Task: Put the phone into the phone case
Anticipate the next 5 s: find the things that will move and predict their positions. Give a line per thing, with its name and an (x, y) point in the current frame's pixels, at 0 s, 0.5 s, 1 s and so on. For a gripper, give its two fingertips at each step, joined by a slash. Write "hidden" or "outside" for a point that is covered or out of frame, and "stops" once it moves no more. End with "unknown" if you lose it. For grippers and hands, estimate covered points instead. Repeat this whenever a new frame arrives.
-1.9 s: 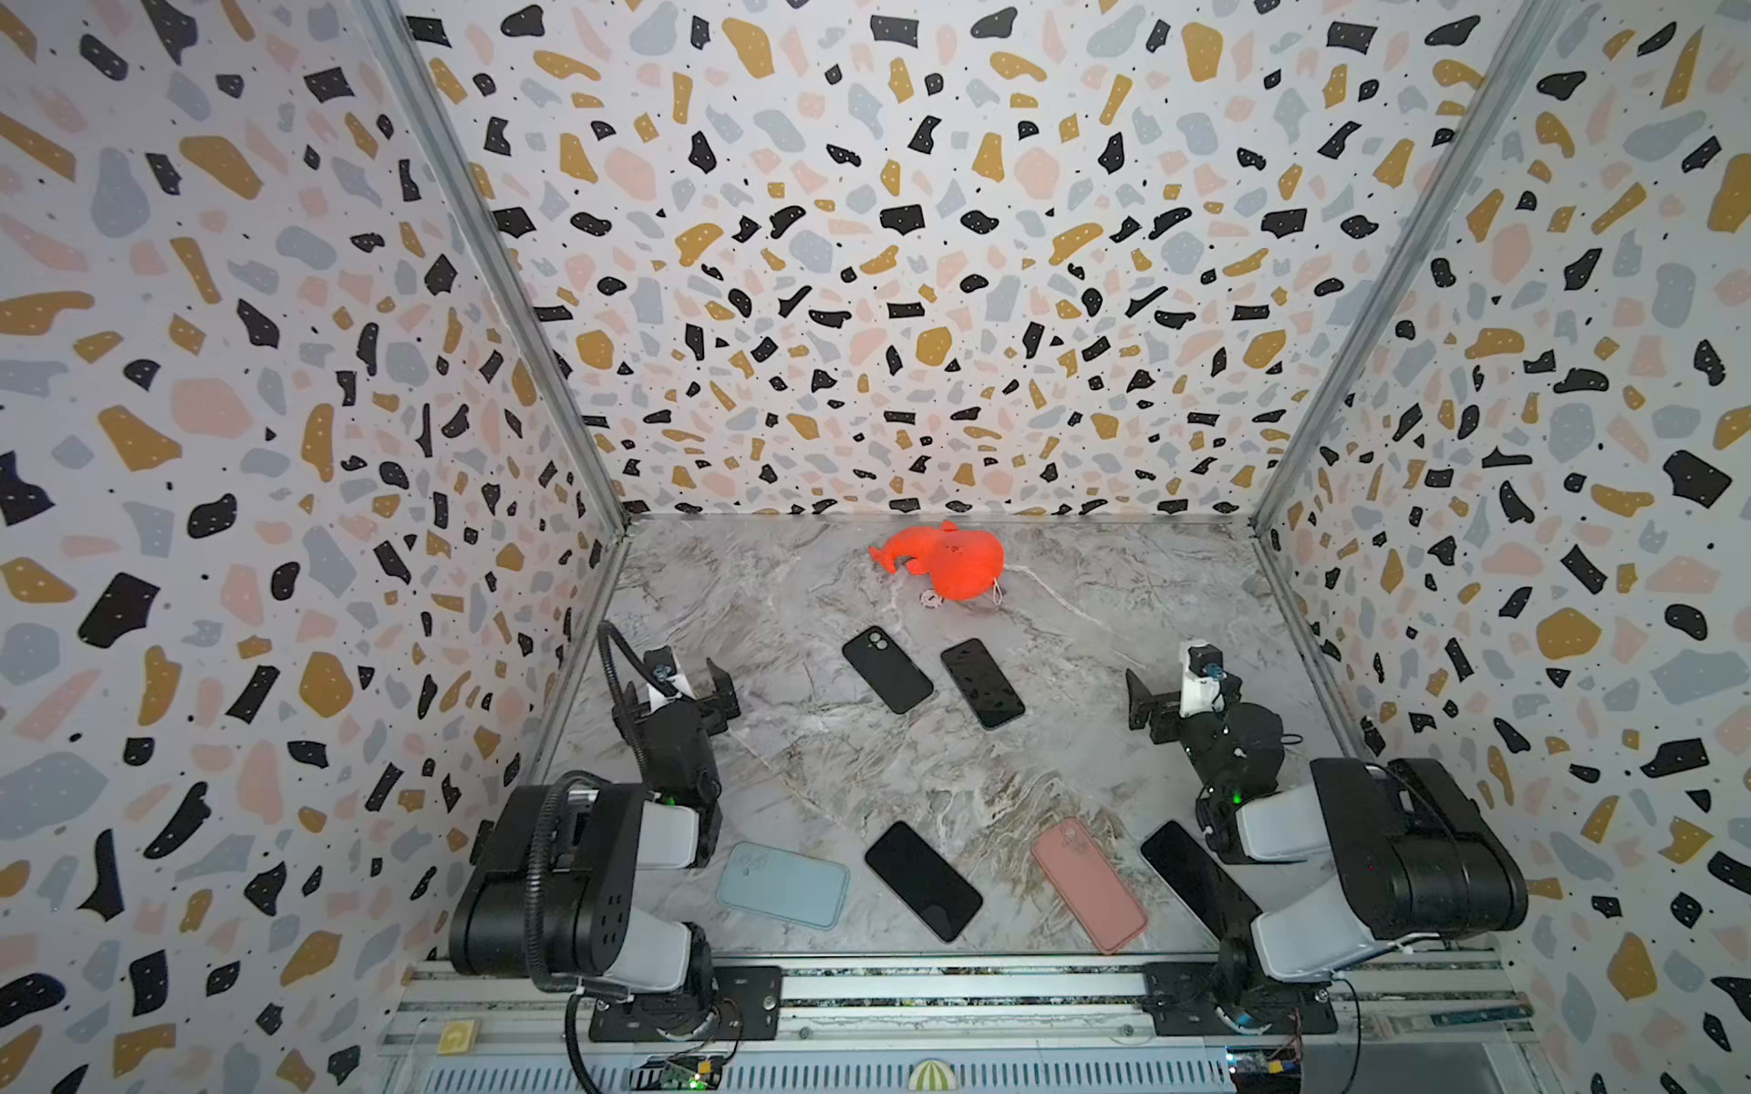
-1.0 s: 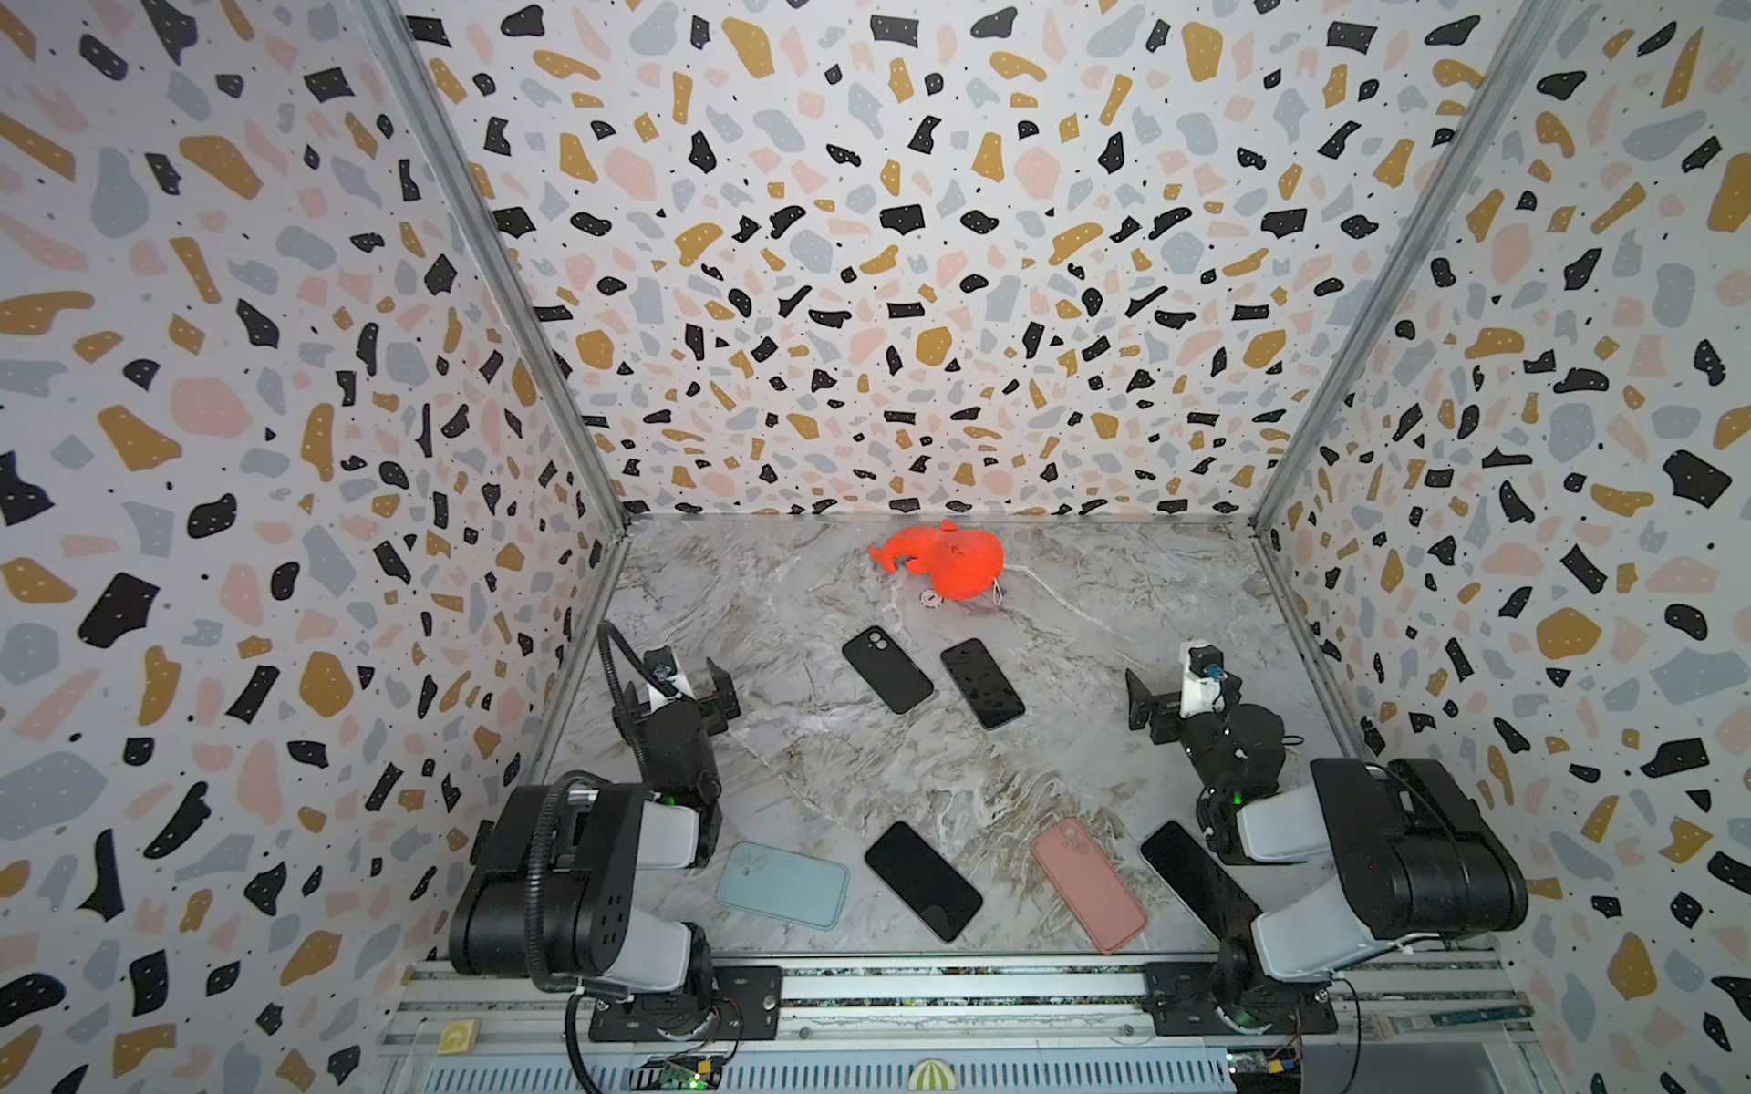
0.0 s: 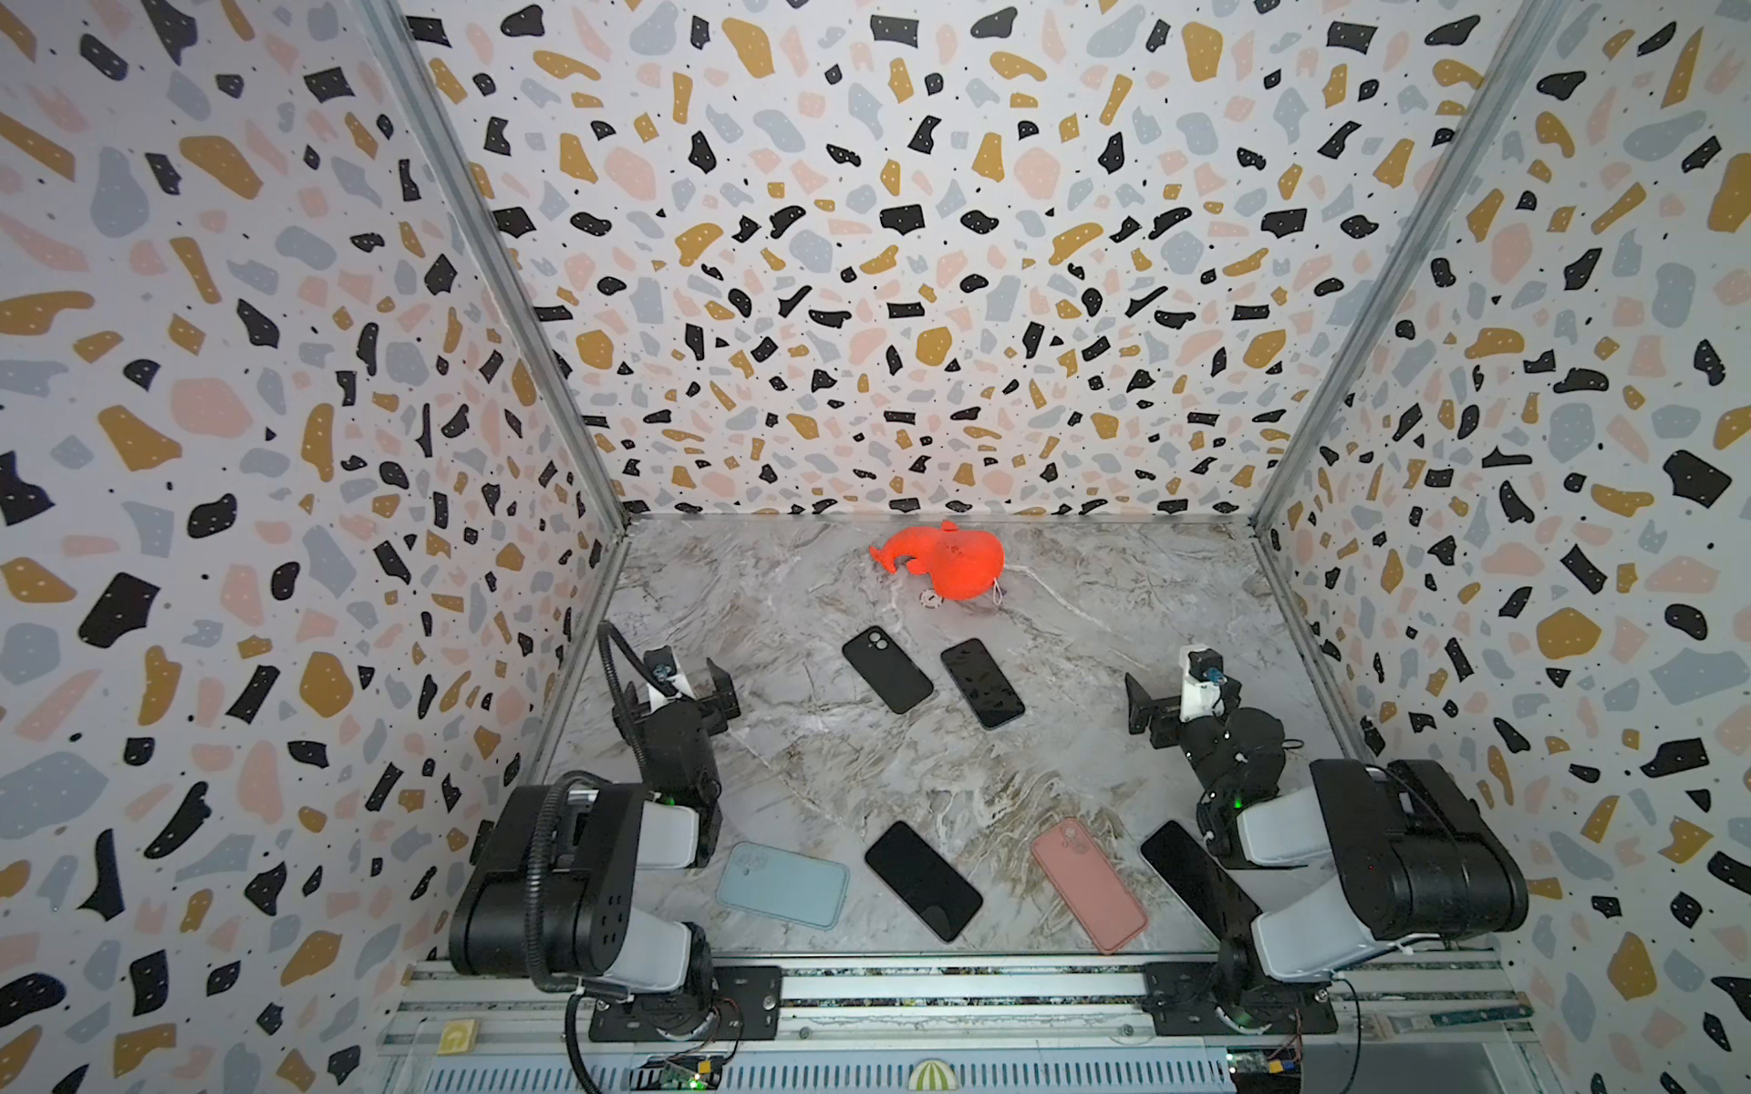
robot's left gripper: (635, 685)/(706, 664) (630, 671)/(701, 649) (657, 638)/(722, 604) (786, 657)/(850, 638) (830, 686)/(891, 672) (846, 690)/(904, 676) (847, 690)/(906, 677) (850, 691)/(906, 677) (855, 693)/(909, 680) (858, 693)/(910, 680) (883, 684)/(927, 667)
robot's right gripper: (1132, 673)/(1195, 661) (1135, 673)/(1200, 663) (1098, 636)/(1161, 627) (973, 687)/(1027, 665) (975, 695)/(1027, 672) (971, 701)/(1019, 677) (965, 692)/(1009, 672) (964, 694)/(1008, 675) (965, 694)/(1006, 677) (968, 698)/(1006, 683) (974, 715)/(1011, 700)

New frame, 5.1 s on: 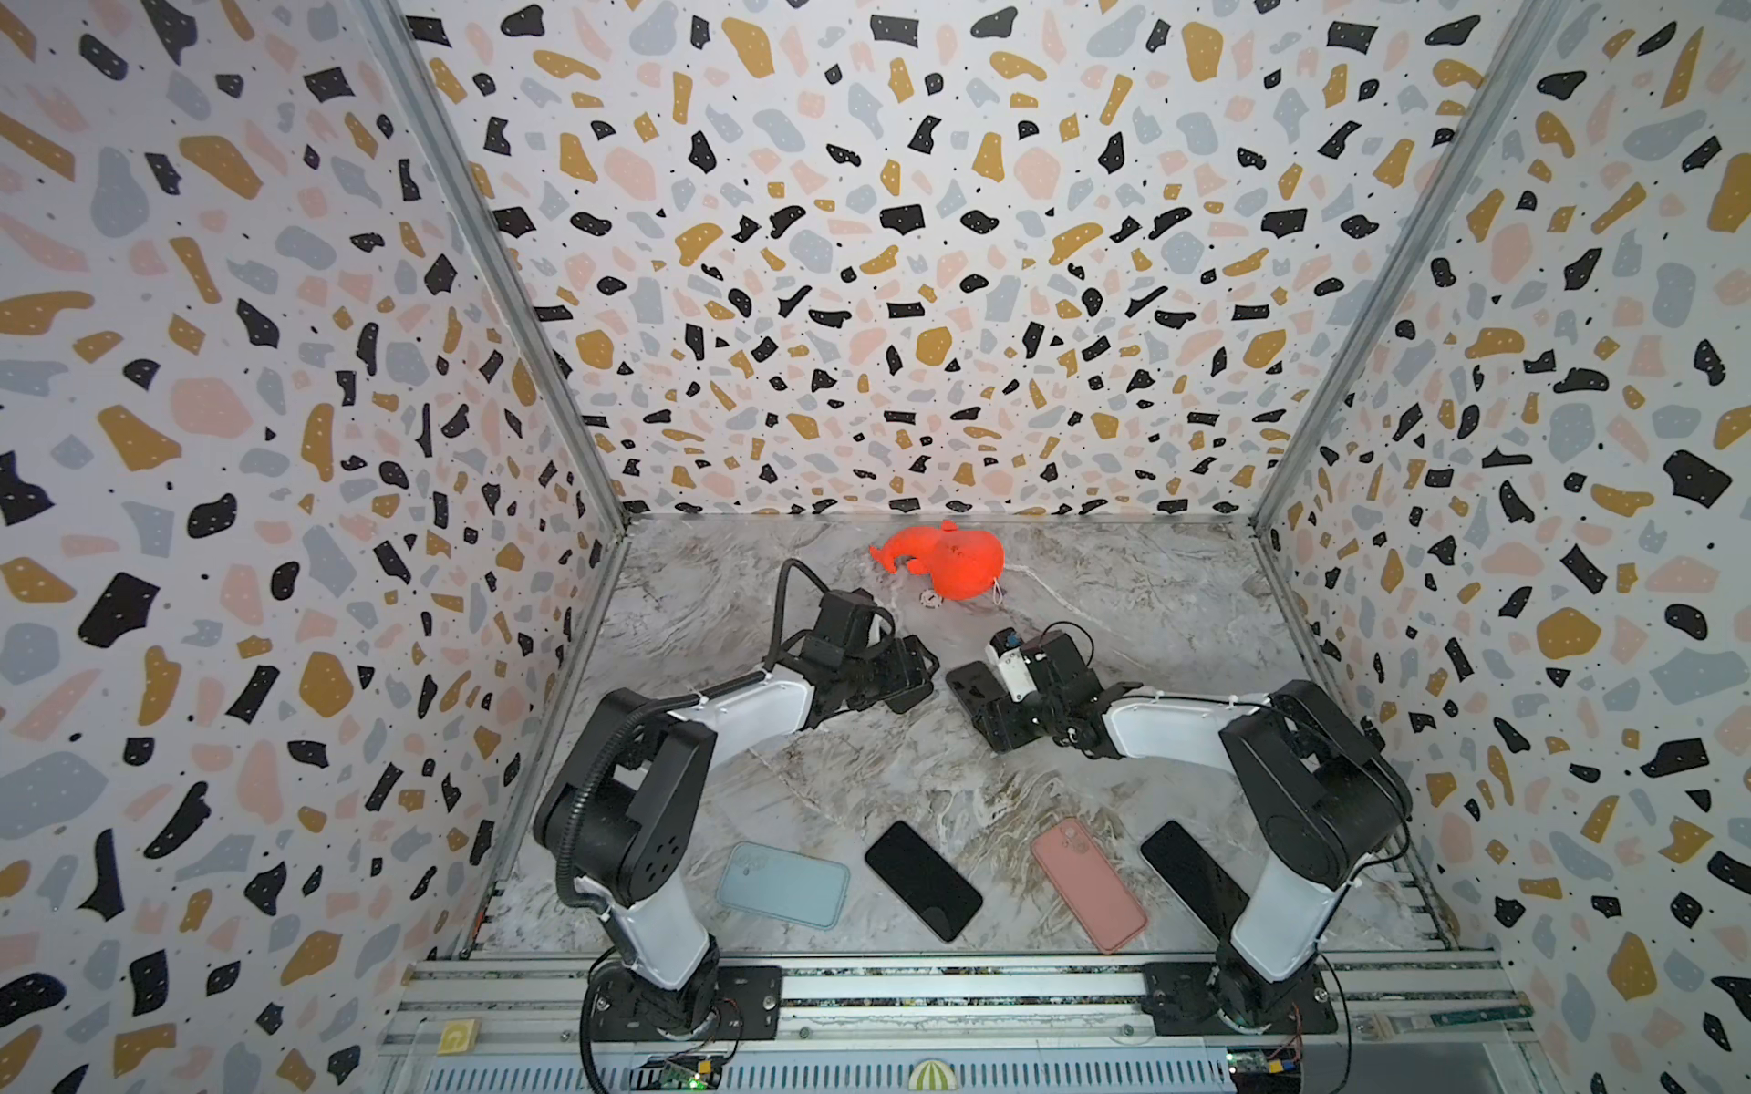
black phone: (988, 703) (985, 706) (985, 710) (985, 711) (987, 711) (990, 705) (993, 696) (997, 687) (1002, 677) (1007, 665) (1013, 664)
robot's left gripper: (897, 682)/(939, 665) (935, 689)/(967, 673) (939, 693)/(967, 679) (949, 691)/(967, 681) (955, 689)/(966, 683) (963, 677)/(967, 675) (971, 673)/(973, 671) (966, 676)/(967, 674) (969, 647)/(969, 645) stops
robot's right gripper: (974, 716)/(1011, 702) (968, 719)/(1004, 705) (973, 720)/(1008, 708) (971, 721)/(1005, 709) (970, 720)/(1004, 709) (972, 715)/(1005, 705) (974, 698)/(1013, 684) (1015, 686)/(1048, 689) (1055, 682)/(1064, 704) (1052, 683)/(1052, 706) (1048, 692)/(1046, 699)

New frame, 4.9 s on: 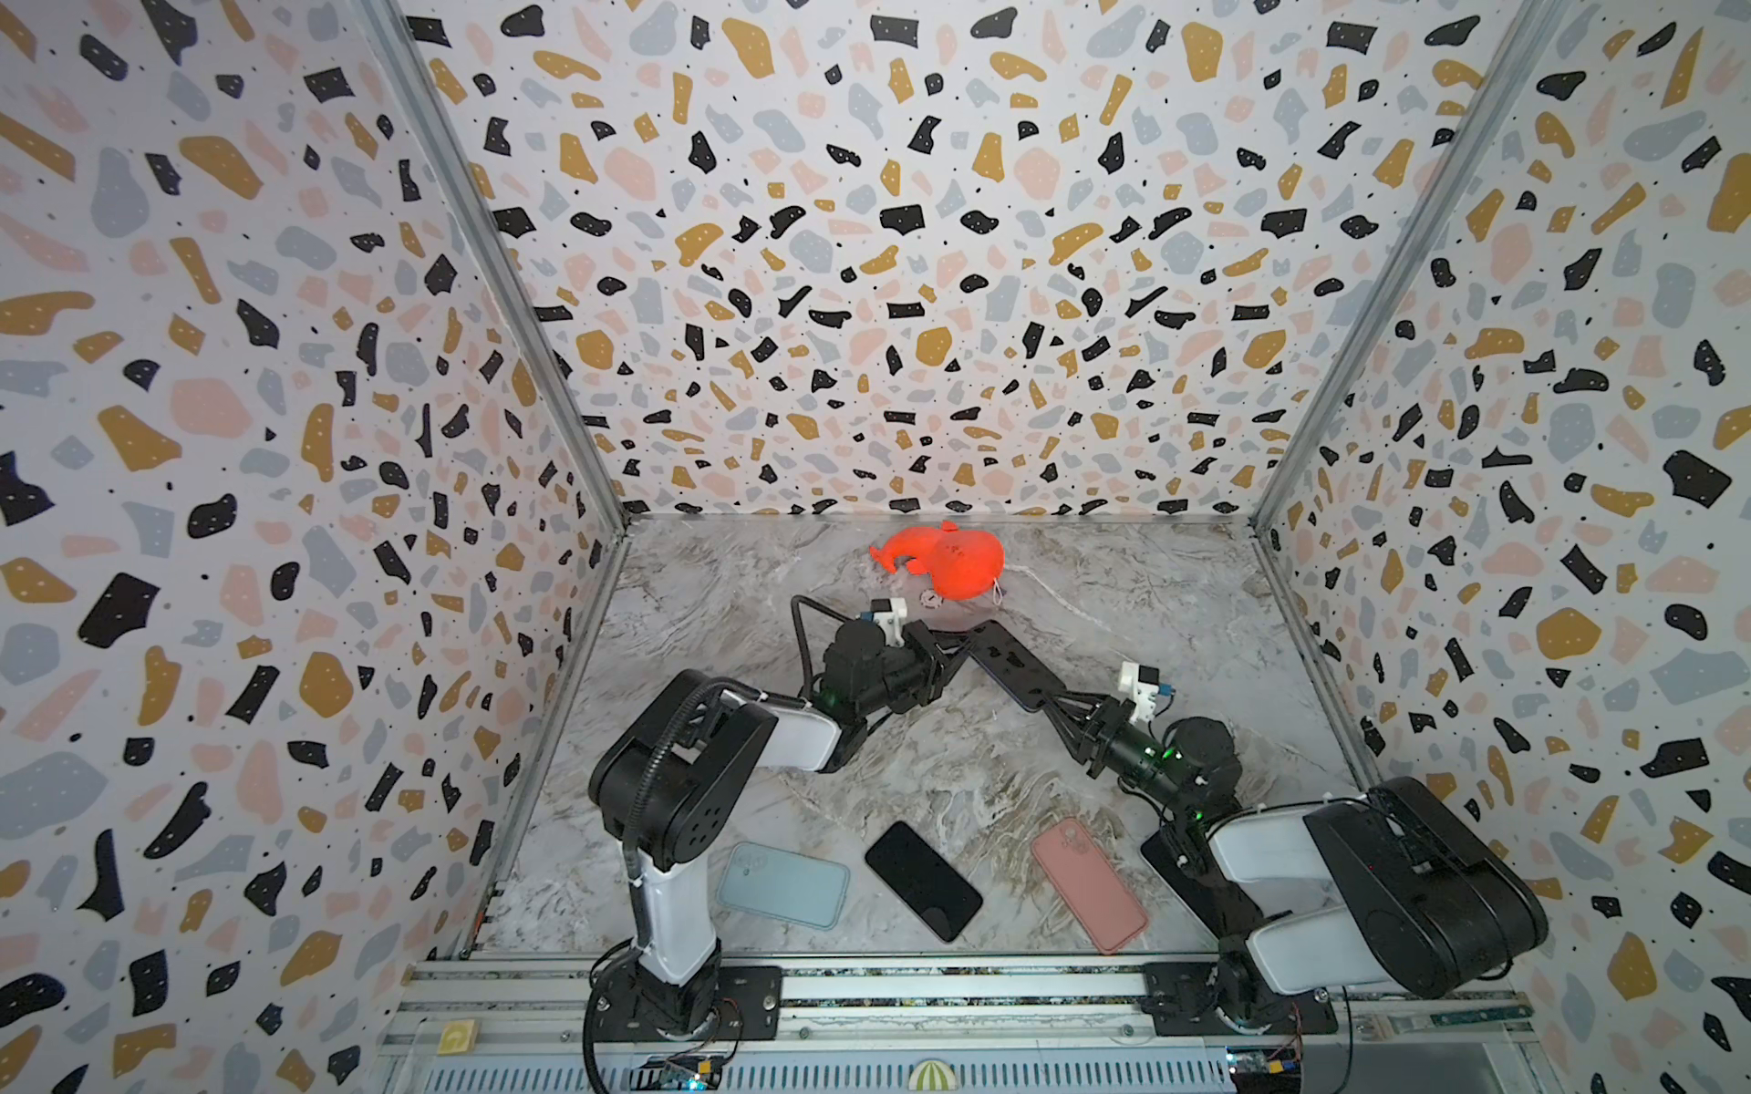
black phone: (1012, 665) (1015, 662) (1015, 665) (1015, 665) (1017, 665) (1018, 665) (1004, 676) (999, 686) (994, 696) stops
robot's left gripper: (977, 640)/(978, 638) (978, 637)/(978, 635) (979, 641)/(979, 639) (979, 642)/(980, 640) (981, 642)/(981, 640) (974, 653)/(984, 635) (871, 605)/(911, 594) (847, 617)/(887, 620) (851, 635)/(884, 640) (855, 651)/(871, 653) (853, 667)/(859, 668)

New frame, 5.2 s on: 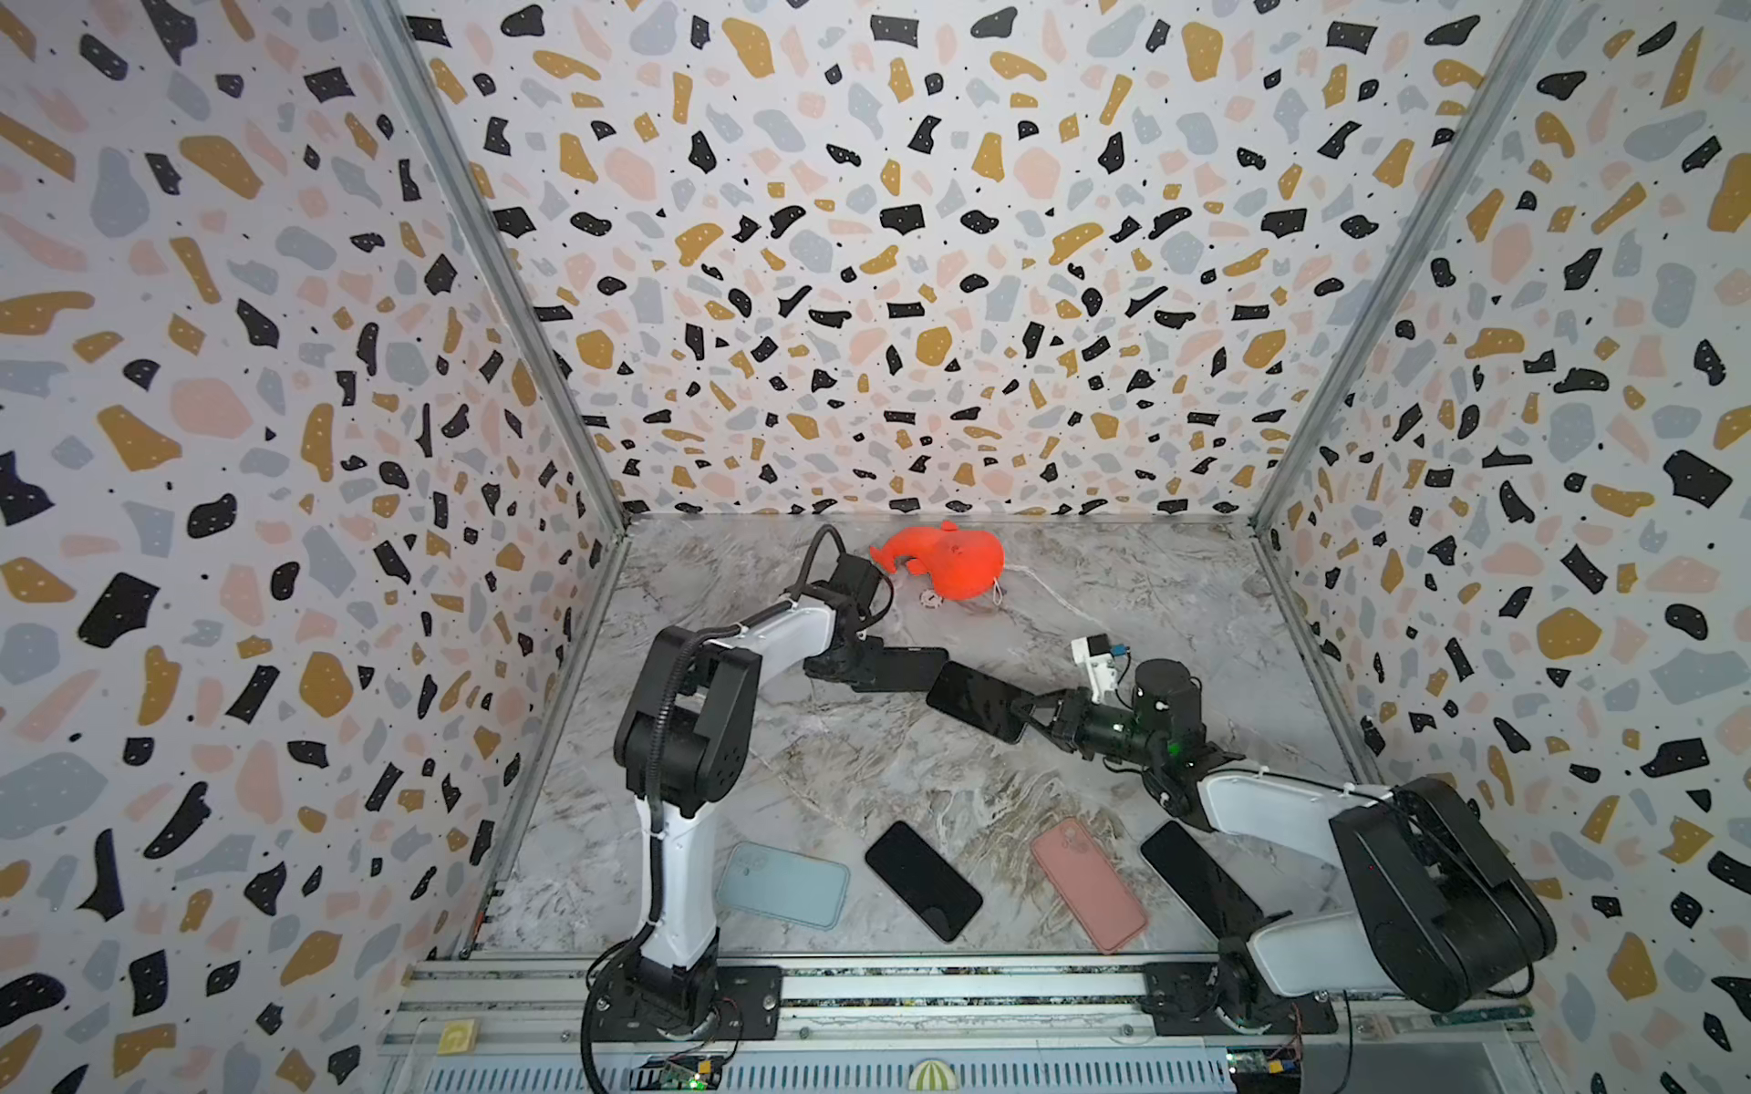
black phone: (980, 700) (982, 708) (984, 715) (985, 717) (988, 717) (990, 717) (985, 719) (968, 718) (955, 715) (946, 721) (943, 722)
black phone case: (897, 667) (897, 685) (897, 702) (898, 706) (906, 708) (930, 721) stops
robot's left gripper: (854, 674)/(859, 675) (873, 703)/(877, 704) (873, 710)/(880, 713) (873, 713)/(883, 717) (876, 713)/(880, 714) (884, 719)/(887, 720) (876, 718)/(892, 722) (861, 703)/(899, 702) (877, 711)/(913, 707) (880, 723)/(914, 718) (884, 724)/(915, 718)
robot's right gripper: (1015, 704)/(1016, 706) (1020, 712)/(1022, 713) (1020, 715)/(1022, 716) (1020, 715)/(1022, 716) (1023, 714)/(1026, 715) (1025, 716)/(1027, 717) (1020, 718)/(1022, 719) (1003, 710)/(1004, 711) (987, 717)/(989, 718) (983, 715)/(985, 717) (972, 713)/(974, 715)

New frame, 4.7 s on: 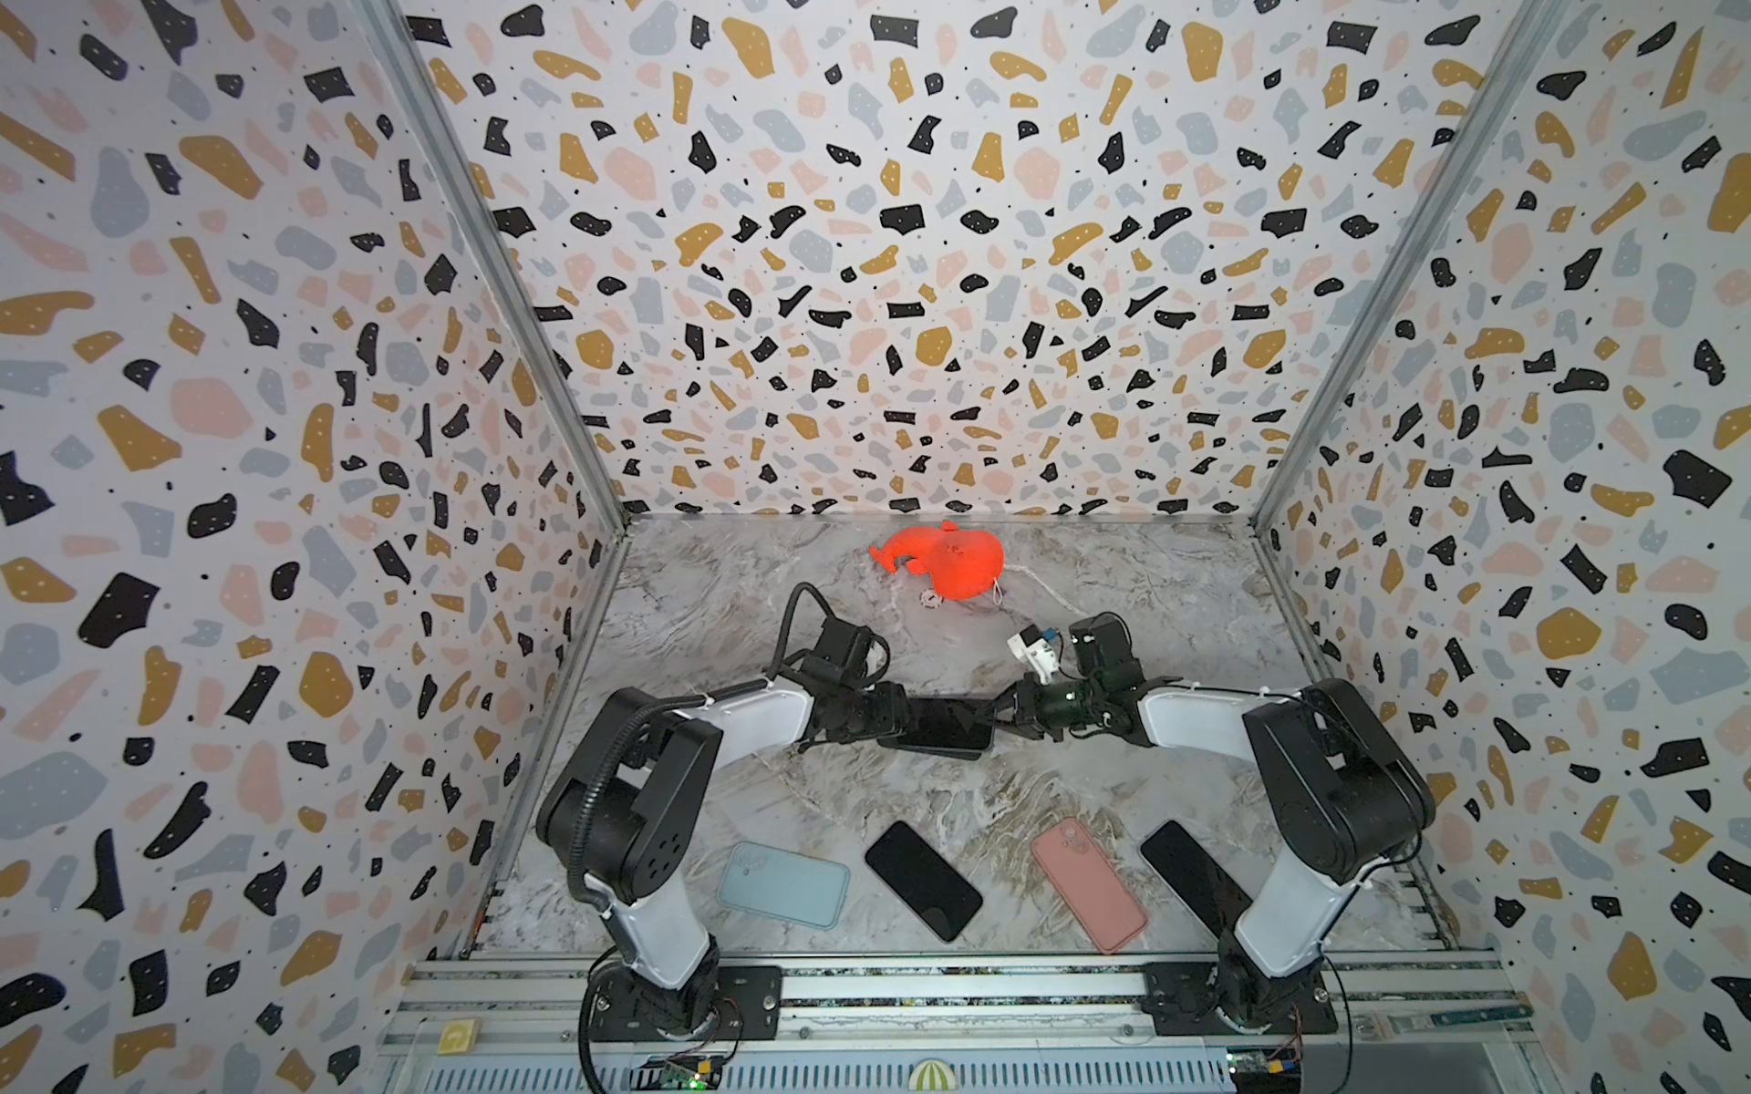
robot's left gripper: (881, 723)/(914, 718) (884, 724)/(915, 718) (883, 727)/(913, 721) (883, 727)/(909, 722) (884, 727)/(907, 721) (884, 727)/(907, 722) (888, 728)/(910, 723) (888, 728)/(910, 724) (894, 749)/(921, 743) (904, 759)/(932, 754) (910, 751)/(938, 745)
robot's right gripper: (978, 714)/(980, 716) (971, 714)/(973, 716) (971, 718)/(973, 720) (967, 721)/(970, 724) (963, 723)/(966, 725) (964, 729)/(970, 735) (966, 736)/(982, 746) (985, 732)/(1006, 741) (985, 715)/(1010, 714) (978, 717)/(1003, 714) (986, 736)/(1010, 734)

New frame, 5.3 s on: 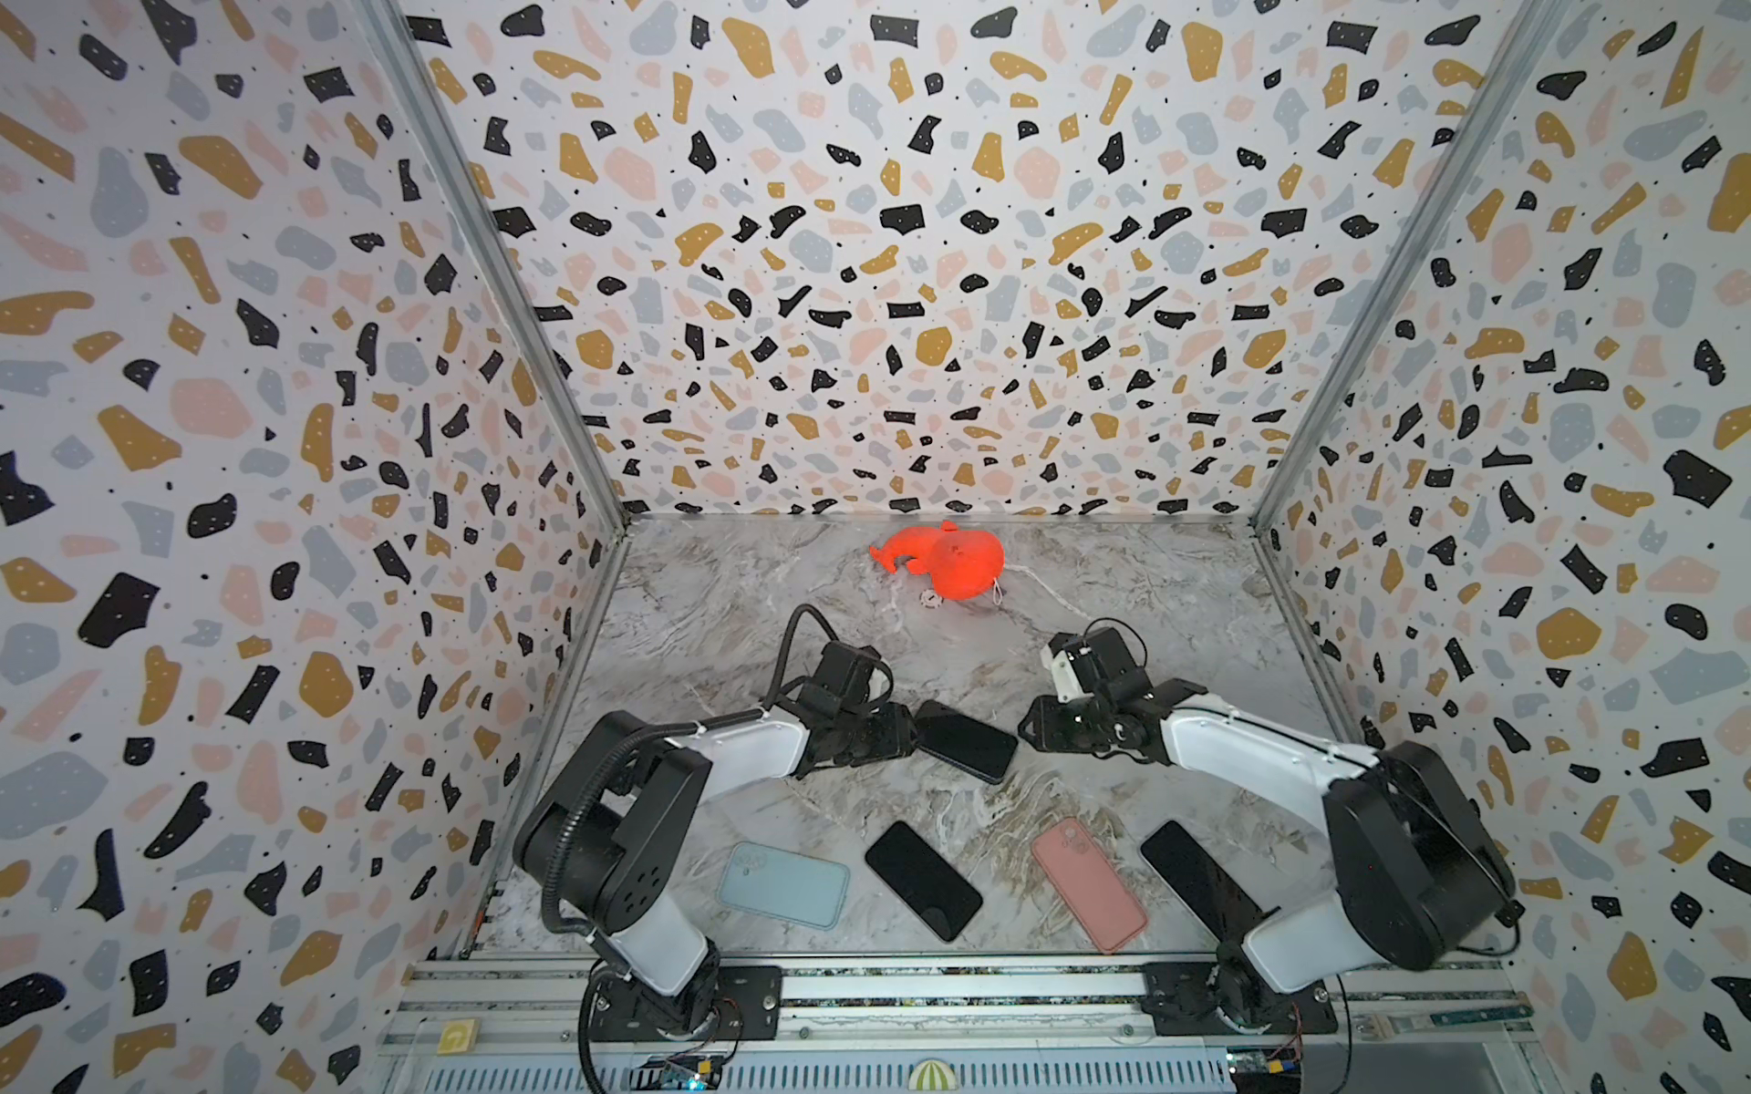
robot's left gripper: (893, 743)/(922, 737) (895, 723)/(923, 717) (908, 716)/(934, 710) (909, 716)/(934, 711) (912, 717)/(934, 712) (911, 714)/(931, 710) (907, 709)/(927, 705) (891, 713)/(920, 706) (885, 737)/(919, 731) (915, 748)/(947, 743) (926, 733)/(956, 729)
robot's right gripper: (1017, 728)/(1036, 729) (1020, 763)/(1034, 772) (1001, 760)/(1014, 770) (992, 762)/(1002, 769) (987, 766)/(995, 771) (986, 767)/(990, 770) (980, 769)/(982, 770) (987, 754)/(995, 757) (984, 708)/(1006, 708) (975, 721)/(994, 720) (982, 745)/(994, 744)

